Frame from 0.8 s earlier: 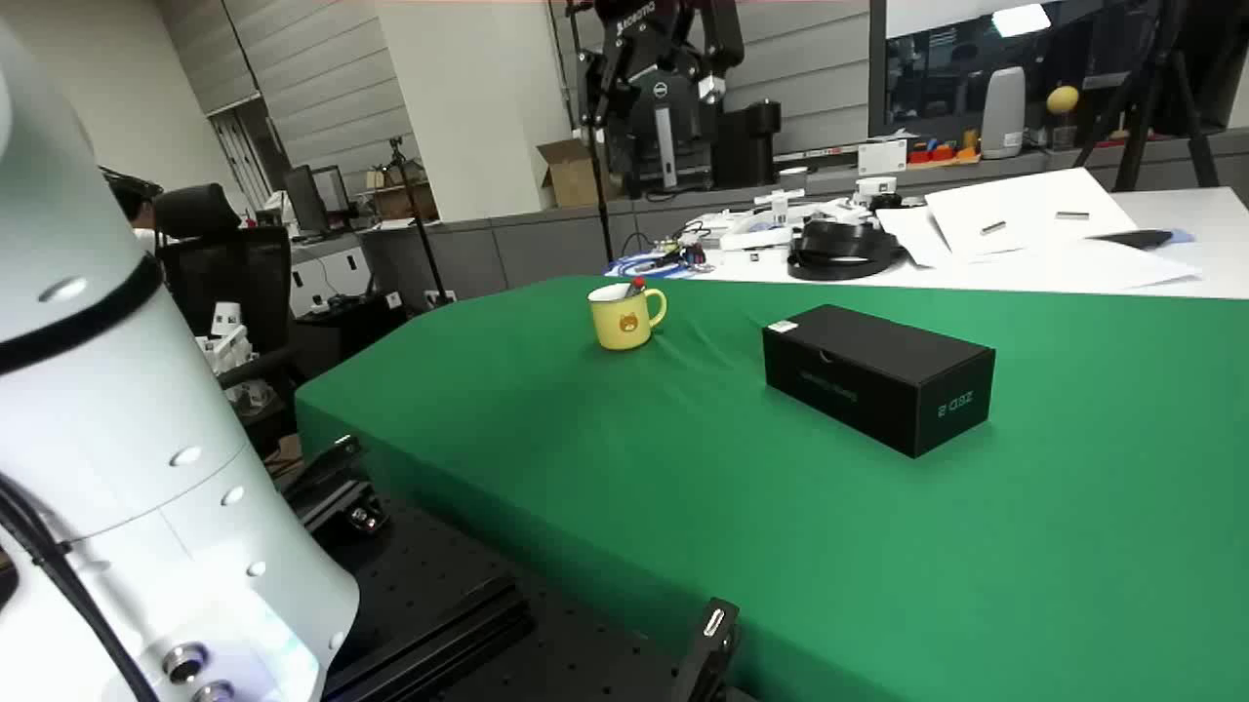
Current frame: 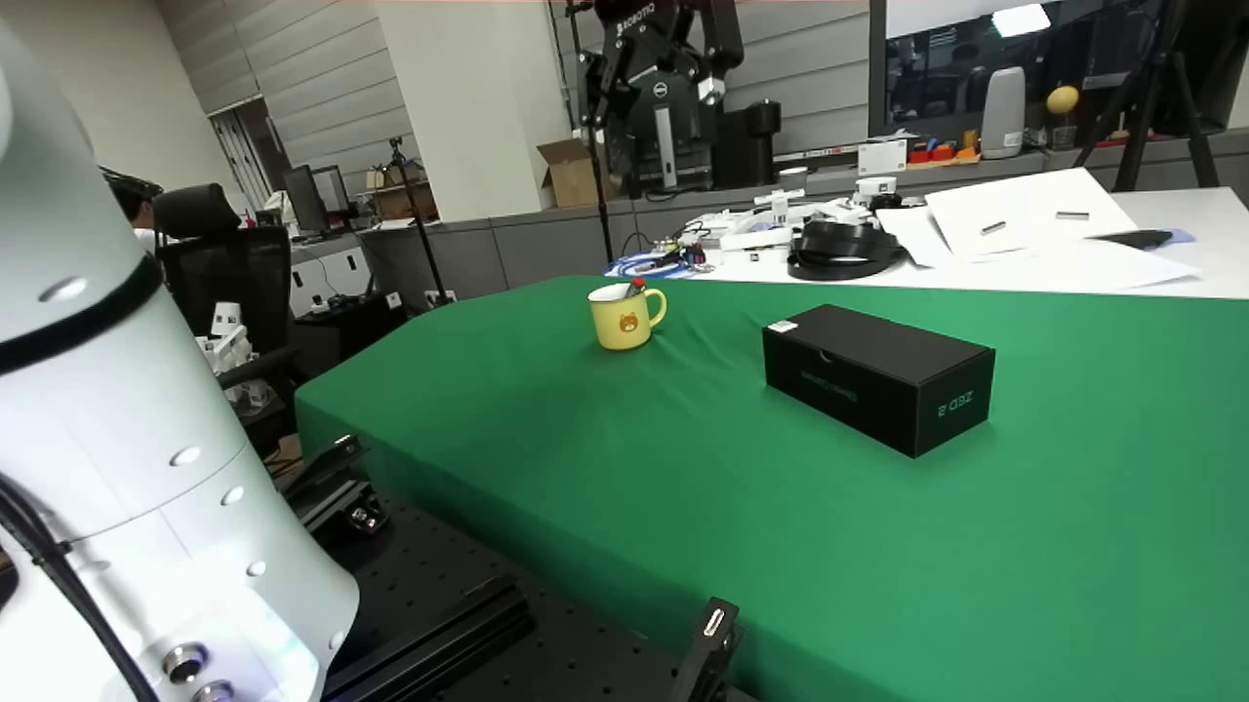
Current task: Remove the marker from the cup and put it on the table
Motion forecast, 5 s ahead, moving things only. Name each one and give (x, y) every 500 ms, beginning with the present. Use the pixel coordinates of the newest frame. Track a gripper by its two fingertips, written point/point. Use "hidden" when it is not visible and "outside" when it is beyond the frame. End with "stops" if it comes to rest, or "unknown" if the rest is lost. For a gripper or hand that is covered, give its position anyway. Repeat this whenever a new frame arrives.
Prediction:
gray marker with red cap: (624, 310) (624, 310) (624, 310) (624, 310) (624, 310) (624, 310) (627, 306) (630, 300) (634, 293) (637, 266) (649, 288)
gripper: (704, 141)/(626, 171) (673, 183)/(621, 176) (655, 226)/(629, 197) (667, 235)/(646, 204) (645, 269)/(625, 238) (640, 287)/(620, 256) (642, 298)/(628, 275) (641, 292)/(636, 284) (652, 274)/(646, 267) (668, 234)/(661, 226) (664, 234)/(654, 229)

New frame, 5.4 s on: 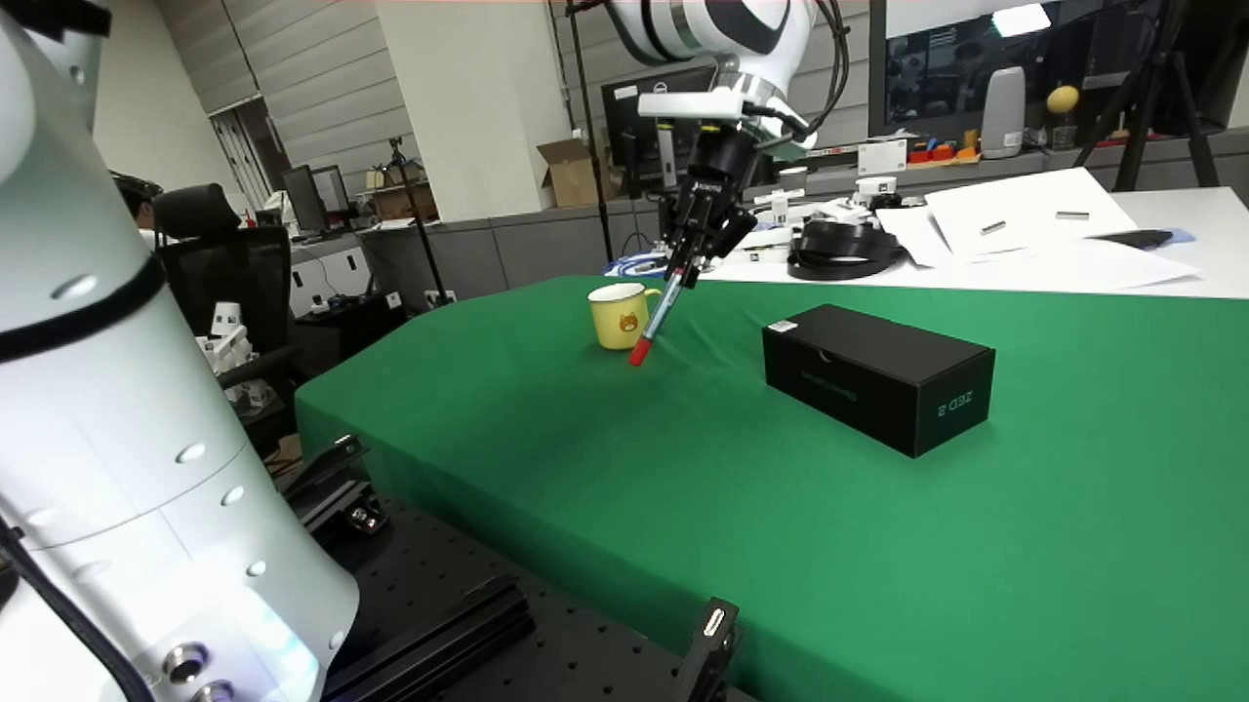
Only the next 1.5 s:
gray marker with red cap: (660, 316) (660, 365) (660, 379) (660, 386)
gripper: (687, 287)/(673, 283) (687, 341)/(673, 337) (691, 364)/(676, 361) (699, 355)/(671, 351)

